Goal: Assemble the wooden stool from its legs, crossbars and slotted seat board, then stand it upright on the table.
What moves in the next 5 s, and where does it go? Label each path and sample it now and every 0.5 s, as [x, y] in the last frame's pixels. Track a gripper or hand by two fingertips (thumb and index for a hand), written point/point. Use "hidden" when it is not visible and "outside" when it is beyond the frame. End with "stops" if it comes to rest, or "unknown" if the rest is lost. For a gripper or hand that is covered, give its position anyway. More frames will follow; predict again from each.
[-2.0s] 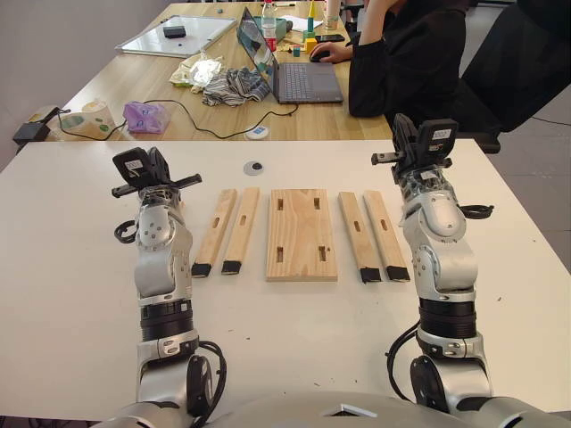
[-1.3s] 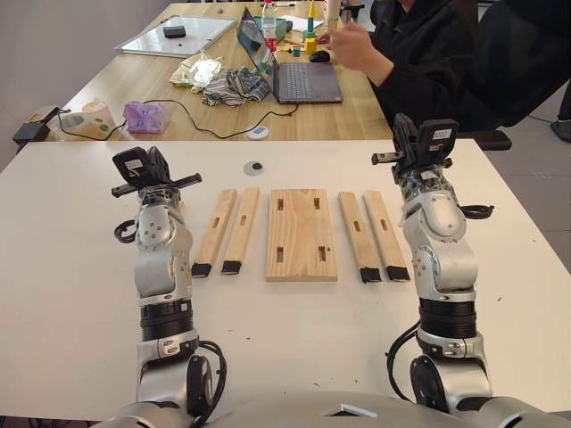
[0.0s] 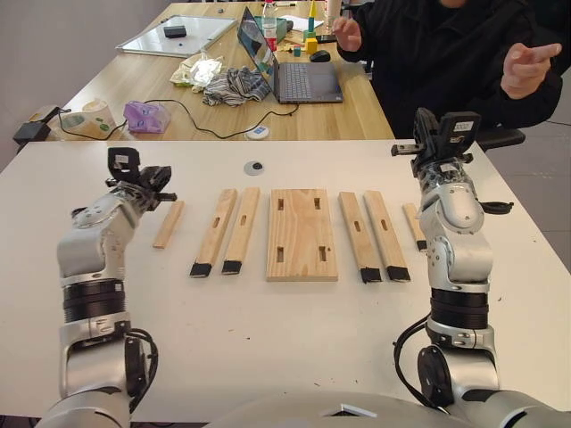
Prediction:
plain wooden crossbar: [169, 224] [170, 224] [164, 221] [241, 84] [329, 75] [321, 95] [345, 99] [369, 103] [387, 125] [399, 173] [388, 199]
left gripper: [153, 168]/[170, 167] [153, 227]/[173, 228] [158, 229]/[169, 230] [226, 102]/[245, 108] [307, 91]/[324, 104] [295, 107]/[312, 121] [287, 104]/[309, 120] [280, 102]/[307, 120] [260, 98]/[290, 116] [222, 93]/[252, 107] [209, 93]/[239, 105]
right gripper: [418, 111]/[424, 108] [416, 117]/[422, 114] [423, 111]/[429, 109] [387, 103]/[396, 101] [333, 86]/[342, 84] [336, 66]/[351, 66] [357, 71]/[371, 70] [377, 76]/[391, 74] [394, 100]/[408, 98] [404, 153]/[419, 152] [395, 180]/[409, 182]
hand on the left: [343, 22]/[334, 28] [388, 100]/[381, 110] [401, 99]/[393, 108] outside outside outside outside outside [392, 64]/[385, 73] [391, 59]/[385, 69] [392, 58]/[385, 69]
hand on the right: [515, 52]/[560, 47] [519, 124]/[523, 136] [535, 113]/[541, 121] [536, 102]/[542, 110] outside [545, 17]/[553, 9] [505, 42]/[509, 39] [465, 66]/[465, 69] [441, 80]/[438, 87] outside outside

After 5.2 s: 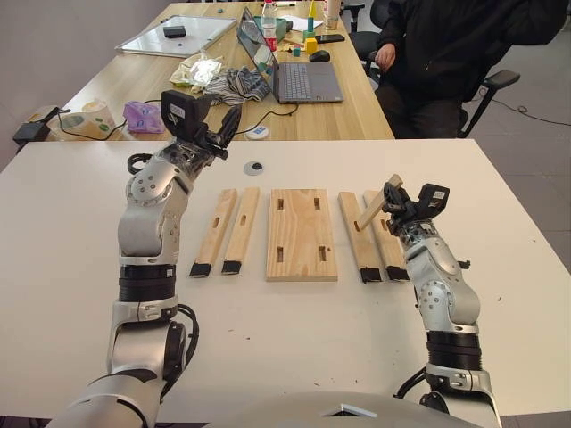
slotted wooden seat board: [301, 234] [301, 234] [301, 234] [301, 234] [297, 237] [287, 248] [275, 256] [266, 261] [256, 267] [239, 278] [239, 278]
plain wooden crossbar: [378, 203] [378, 206] [378, 209] [377, 212] [358, 213] [340, 222] [331, 227] [325, 229] [319, 228] [314, 226] [331, 217]
wooden leg with black tip: [359, 235] [362, 237] [366, 238] [369, 239] [355, 240] [341, 245] [333, 250] [327, 252] [321, 251] [315, 247] [331, 242]
wooden leg with black tip: [215, 232] [215, 232] [215, 232] [215, 232] [213, 235] [207, 236] [197, 239] [186, 243] [176, 248] [157, 254] hidden
wooden leg with black tip: [242, 230] [242, 230] [242, 230] [242, 230] [239, 233] [228, 234] [214, 237] [204, 241] [194, 245] [177, 253] [177, 253]
left gripper: [211, 95]/[241, 106] [227, 91]/[255, 103] [242, 88]/[269, 100] [257, 85]/[284, 97] [395, 124]/[403, 129] [403, 141]/[408, 144] [412, 117]/[417, 121] [437, 79]/[443, 86] [358, 116]/[362, 119] [304, 159]/[308, 163] [211, 126]/[217, 131]
right gripper: [385, 185]/[399, 187] [383, 190]/[396, 192] [380, 195]/[393, 197] [377, 200]/[390, 202] [355, 201]/[367, 201] [335, 211]/[347, 208] [326, 219]/[338, 214] [320, 222]/[333, 216] [316, 220]/[328, 214] [310, 220]/[321, 212] [340, 219]/[354, 213]
hand on the left: [393, 59]/[385, 70] [399, 75]/[392, 86] [404, 91]/[399, 102] [410, 107]/[406, 118] [406, 98]/[402, 110] [409, 91]/[405, 104] [411, 90]/[407, 102] [411, 89]/[407, 102] [413, 87]/[410, 100] stops
hand on the right: outside outside outside [436, 127]/[445, 142] [390, 107]/[385, 109] [395, 126]/[390, 137] [395, 120]/[388, 135] [395, 120]/[388, 135] [396, 119]/[389, 134] stops

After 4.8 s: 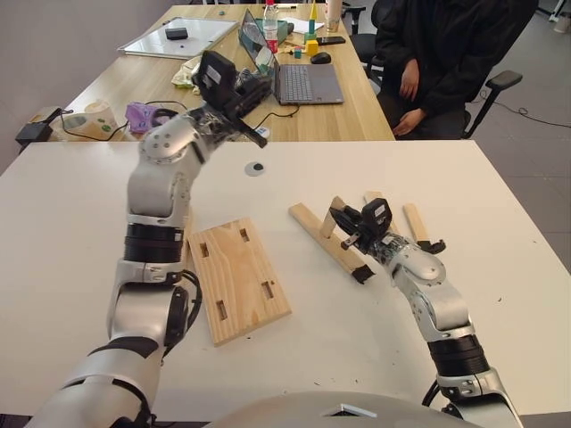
slotted wooden seat board: [239, 278] [239, 278] [245, 277] [253, 275] [259, 271] [264, 269] stops
plain wooden crossbar: [332, 217] [330, 218] [337, 213] [355, 164] [380, 80] [392, 28] [356, 63] [327, 73] [301, 148] [275, 224] [269, 248]
wooden leg with black tip: [331, 242] [331, 242] [336, 238] [333, 193] [320, 115] [307, 66] [273, 83] [256, 98] [240, 161] [224, 224] [221, 243]
wooden leg with black tip: hidden [157, 254] [170, 252] [186, 246] [199, 238] [208, 233] stops
wooden leg with black tip: [177, 253] [177, 253] [189, 250] [203, 244] [216, 238] [225, 234] stops
left gripper: [266, 78]/[271, 86] [147, 181]/[156, 182] [142, 228]/[151, 229] [190, 184]/[197, 186] [247, 77]/[255, 80] [287, 19]/[295, 23] [291, 60]/[302, 68] [269, 67]/[277, 78] [256, 138]/[261, 154] [243, 209]/[245, 230] [241, 231]/[243, 254]
right gripper: [330, 209]/[343, 205] [352, 230]/[367, 223] [351, 250]/[368, 240] [339, 229]/[356, 219] [325, 172]/[341, 162] [315, 142]/[329, 130] [309, 182]/[319, 163] [313, 192]/[320, 171] [324, 217]/[331, 195] [335, 241]/[343, 219] [339, 247]/[347, 225]
hand on the right: [400, 120]/[393, 134] [400, 122]/[393, 135] [399, 129]/[395, 140] outside outside outside [423, 115]/[417, 126] [426, 116]/[421, 126] [422, 118]/[417, 128] [419, 119]/[413, 129] [417, 120]/[412, 130]

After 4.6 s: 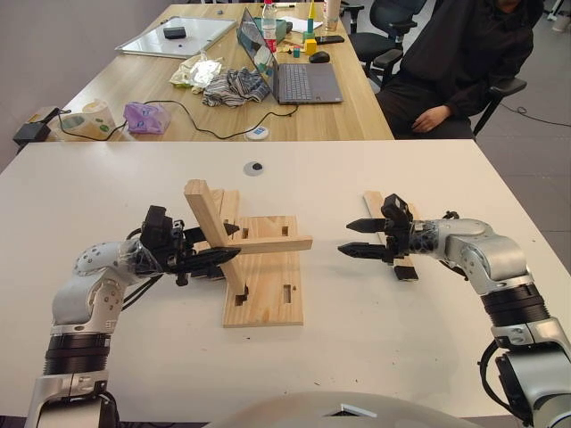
slotted wooden seat board: [264, 269] [265, 264] [266, 260] [272, 253] [281, 246] [290, 241] stops
plain wooden crossbar: [268, 244] [270, 249] [271, 253] [276, 249] [282, 239] [294, 235] [293, 231] [292, 233] [290, 236] stops
wooden leg with black tip: [219, 241] [221, 243] [223, 246] [229, 243] [237, 235] [248, 232] [246, 226] [244, 229] [242, 233] stops
wooden leg with black tip: [208, 233] [208, 233] [208, 233] [208, 233] [209, 234] [211, 233] [211, 232] [201, 231] [187, 229] [176, 228] [175, 229]
left gripper: [239, 228]/[241, 251] [242, 232]/[243, 256] [244, 236]/[246, 261] [250, 235]/[252, 259] [256, 231]/[259, 254] [268, 226]/[269, 249] [255, 226]/[262, 249] [261, 208]/[269, 225] [272, 185]/[280, 194] [267, 152]/[275, 156] [202, 113]/[211, 115]
right gripper: [338, 248]/[346, 226] [339, 247]/[347, 224] [340, 246]/[348, 223] [341, 243]/[349, 221] [341, 240]/[350, 219] [360, 131]/[377, 123] [375, 81]/[390, 76] [375, 76]/[389, 73] [370, 82]/[384, 80] [371, 92]/[387, 91] [388, 120]/[418, 118]
hand on the left: outside outside outside outside outside outside outside outside outside [328, 42]/[322, 33] [348, 9]/[343, 3]

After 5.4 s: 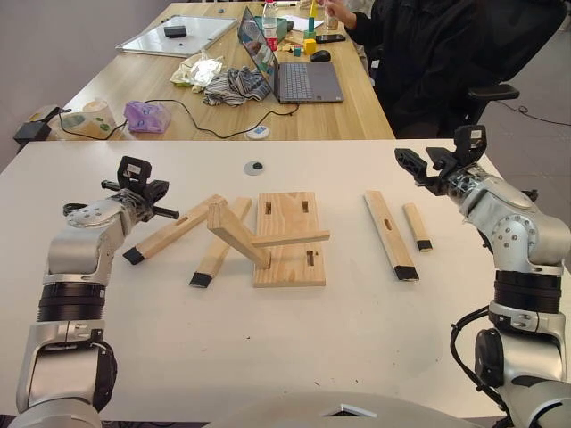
plain wooden crossbar: [289, 239] [289, 239] [289, 239] [289, 239] [289, 239] [289, 239] [289, 239] [289, 239] [289, 239] [277, 242] [272, 243]
wooden leg with black tip: [239, 236] [239, 236] [239, 236] [239, 236] [239, 236] [239, 236] [239, 236] [239, 236] [239, 236] [226, 237] [219, 237]
wooden leg with black tip: [175, 229] [174, 229] [172, 230] [189, 206] [278, 88] [328, 60] [358, 68] [393, 59] [365, 205] [351, 210] [335, 214]
left gripper: [159, 182]/[169, 184] [158, 199]/[171, 204] [158, 217]/[174, 224] [175, 209]/[193, 220] [262, 99]/[278, 118] [310, 72]/[327, 94] [302, 56]/[320, 72] [272, 9]/[290, 19] [251, 19]/[269, 28] [252, 24]/[270, 32] [254, 28]/[271, 33]
right gripper: [395, 150]/[426, 148] [398, 137]/[430, 138] [402, 125]/[433, 128] [397, 103]/[430, 105] [362, 42]/[403, 30] [344, 9]/[378, 0] [345, 23]/[365, 16] [351, 55]/[359, 44] [337, 214]/[343, 198] [320, 220]/[325, 202] [307, 224]/[311, 205]
hand on the left: [328, 11]/[321, 3] [317, 17]/[309, 11] [305, 24]/[298, 19] [296, 29]/[288, 26] outside outside outside outside [360, 6]/[353, 1] [363, 18]/[356, 13] [366, 17]/[359, 12]

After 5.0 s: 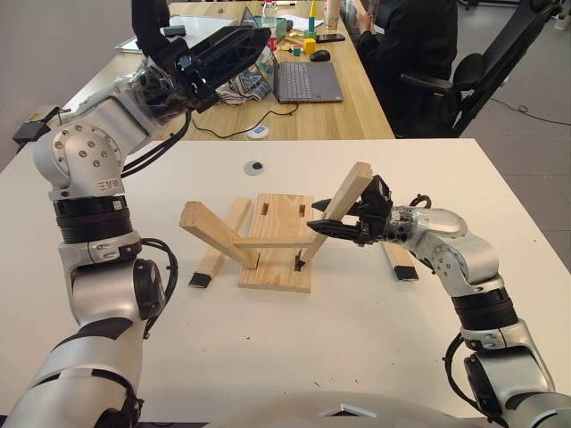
wooden leg with black tip: [335, 214] [331, 222] [327, 230] [322, 226] [318, 222] [322, 221] stops
left gripper: [254, 28]/[271, 33] [258, 33]/[274, 40] [262, 39]/[277, 47] [267, 110]/[282, 127] [271, 166]/[287, 192] [273, 170]/[289, 197] [277, 168]/[292, 197] [275, 166]/[291, 192] [283, 173]/[295, 196] [300, 200]/[307, 219] [275, 224]/[277, 245]
right gripper: [307, 224]/[311, 205] [303, 236]/[306, 214] [299, 248]/[300, 224] [296, 246]/[296, 221] [295, 244]/[294, 219] [300, 244]/[298, 219] [302, 242]/[300, 219] stops
hand on the left: [366, 17]/[359, 12] [363, 23]/[356, 18] [360, 29]/[353, 24] [362, 20]/[355, 18] [365, 12]/[357, 12] [369, 9]/[361, 6] [368, 9]/[360, 4] [365, 10]/[358, 4] [368, 9]/[361, 4] [365, 19]/[357, 20] [359, 30]/[349, 34]
hand on the right: outside outside outside outside [373, 9]/[368, 6] outside outside [385, 8]/[382, 2] [378, 10]/[375, 5] [373, 17]/[369, 13] [368, 26]/[362, 23]

